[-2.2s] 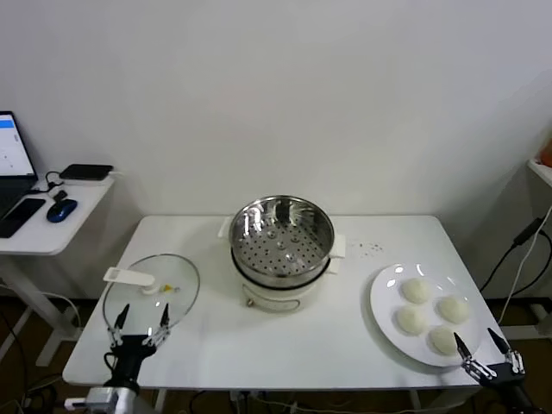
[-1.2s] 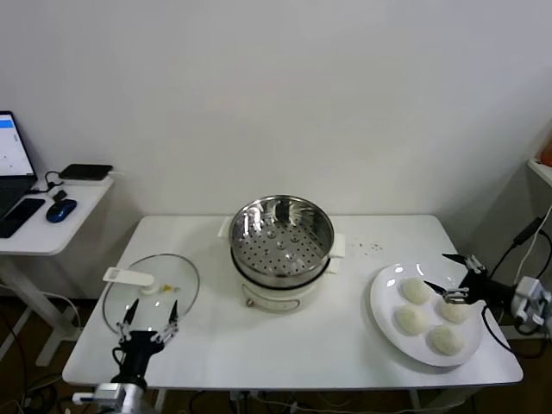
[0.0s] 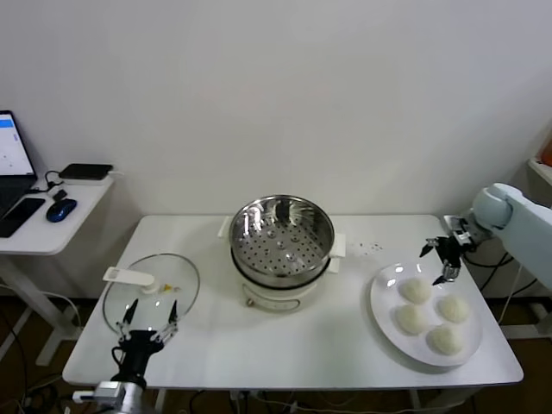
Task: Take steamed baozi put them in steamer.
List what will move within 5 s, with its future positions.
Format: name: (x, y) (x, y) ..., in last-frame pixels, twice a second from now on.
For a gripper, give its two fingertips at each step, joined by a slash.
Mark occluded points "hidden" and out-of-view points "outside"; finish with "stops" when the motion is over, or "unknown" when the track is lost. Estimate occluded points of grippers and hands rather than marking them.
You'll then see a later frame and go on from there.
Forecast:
white baozi: (417, 291) (417, 291) (417, 291) (416, 290) (415, 286) (405, 267) (381, 233) (343, 204) (311, 201) (293, 212) (285, 220)
robot's right gripper: (420, 262)/(432, 290) (414, 274)/(426, 302) (412, 275)/(423, 302) (412, 279)/(421, 299) (412, 274)/(420, 295) (401, 250)/(412, 271) (366, 209)/(381, 229) (322, 187)/(343, 202) (287, 197)/(309, 206) (276, 209)/(299, 216) (273, 215)/(296, 221)

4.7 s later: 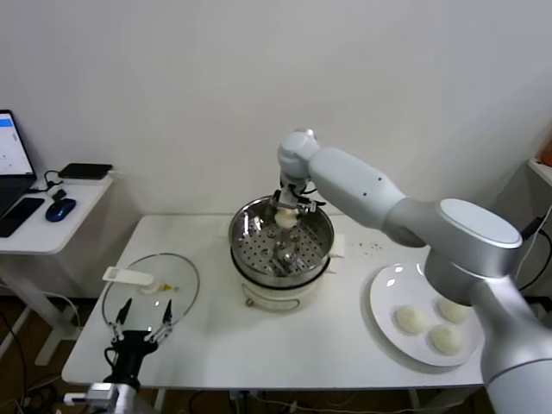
robot's right gripper: (274, 213)/(296, 219) (274, 217)/(296, 223) (271, 216)/(299, 224) (276, 206)/(304, 214) (327, 194)/(351, 216) (393, 230)/(404, 260) (411, 279)/(420, 310) (412, 300)/(421, 331) (410, 303)/(418, 333) (407, 302)/(416, 332) (407, 304)/(415, 330)

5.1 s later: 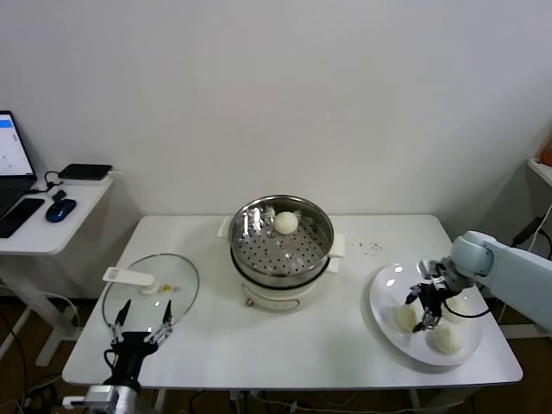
white baozi: (411, 317) (404, 295) (382, 258) (345, 218) (295, 210) (268, 227) (261, 237) (257, 241) stops
robot's right gripper: (407, 304)/(415, 329) (401, 283)/(408, 307) (380, 233)/(386, 256) (336, 198)/(340, 220) (284, 203)/(287, 223) (265, 220)/(268, 240) (259, 228)/(262, 248) (255, 231)/(258, 250) (253, 231)/(256, 252) (259, 223)/(263, 249) (286, 211)/(293, 238)

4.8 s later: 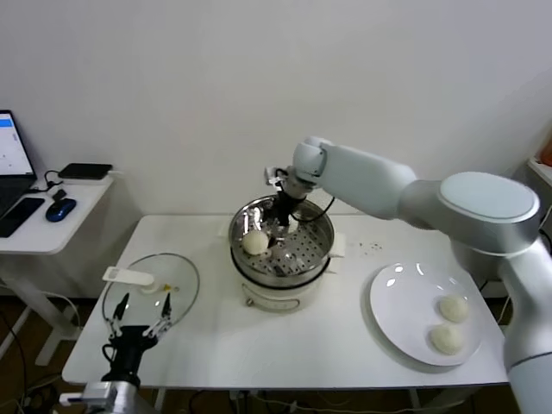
white baozi: (446, 339) (446, 339) (446, 339) (446, 339) (446, 339) (446, 339) (446, 338) (445, 336) (428, 305) (400, 255) (351, 228)
robot's right gripper: (270, 217)/(274, 243) (328, 216)/(337, 245) (403, 253)/(417, 284) (435, 296)/(451, 329) (442, 314)/(460, 347) (441, 319)/(458, 352) (438, 320)/(455, 352) (438, 322)/(452, 349) (424, 301)/(442, 326) (384, 240)/(410, 257) (328, 207)/(357, 215)

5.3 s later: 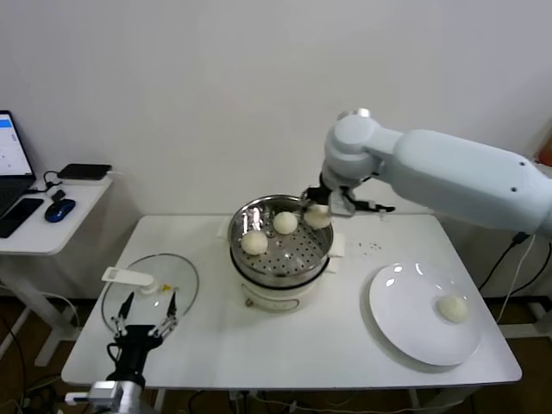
white baozi: (318, 216) (302, 233) (285, 251) (274, 262) stops
robot's left gripper: (133, 288)/(173, 288) (133, 291)/(173, 291) (135, 292)/(174, 292) (137, 293)/(176, 293) (137, 294)/(176, 293) (136, 293)/(175, 292) (138, 288)/(178, 289) (143, 286)/(182, 288) (147, 288)/(186, 290) stops
robot's right gripper: (298, 211)/(327, 215) (270, 234)/(296, 237) (261, 252)/(287, 255) (260, 259)/(286, 262) (256, 260)/(288, 264) (260, 251)/(293, 256) (311, 214)/(339, 234) (393, 217)/(407, 246) (436, 263)/(445, 293) (455, 285)/(470, 315) (452, 290)/(467, 320)

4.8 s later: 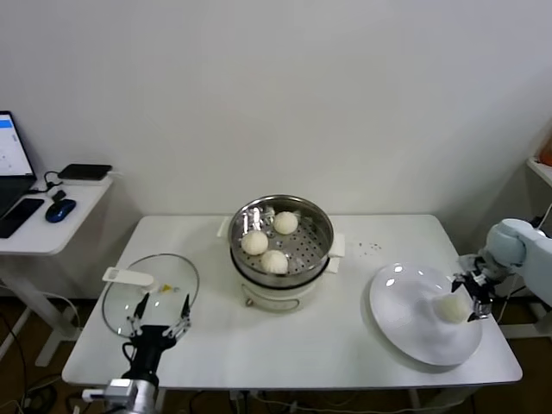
white baozi: (454, 308) (454, 308) (454, 307) (446, 293) (420, 268) (376, 238) (336, 217) (315, 227) (304, 240) (307, 245) (305, 248)
robot's right gripper: (455, 290)/(470, 320) (449, 292)/(464, 322) (450, 298)/(461, 320) (448, 293)/(458, 313) (420, 253)/(427, 272) (379, 214)/(384, 233) (333, 207)/(337, 225) (307, 214)/(311, 233) (305, 231)/(309, 249) (307, 237)/(311, 254) (306, 234)/(310, 258)

